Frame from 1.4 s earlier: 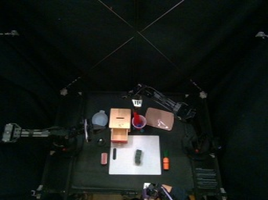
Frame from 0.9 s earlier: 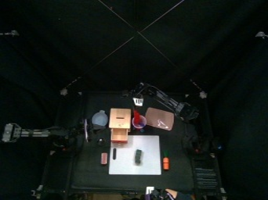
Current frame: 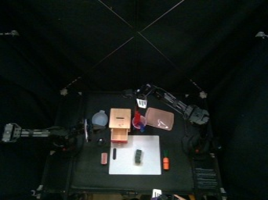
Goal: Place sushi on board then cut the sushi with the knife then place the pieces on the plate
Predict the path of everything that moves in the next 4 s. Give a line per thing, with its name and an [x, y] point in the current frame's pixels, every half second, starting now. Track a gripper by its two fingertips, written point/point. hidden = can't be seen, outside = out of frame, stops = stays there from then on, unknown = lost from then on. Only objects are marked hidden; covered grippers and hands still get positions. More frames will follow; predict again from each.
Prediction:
red plastic knife: [137, 117] [135, 117] [133, 122] [133, 128] [133, 133] [133, 136] [133, 137] stops
left gripper: [105, 127]/[105, 129] [105, 127]/[105, 129] [105, 127]/[105, 129] [106, 127]/[106, 128] [109, 128]/[109, 130] [112, 131]/[112, 134] [115, 134]/[114, 139] [118, 136]/[118, 143] [123, 136]/[122, 144]
right gripper: [137, 112]/[139, 113] [136, 112]/[138, 113] [135, 117]/[136, 119] [136, 124]/[137, 126] [138, 132]/[138, 133] [139, 135]/[139, 136] [139, 136]/[139, 138] stops

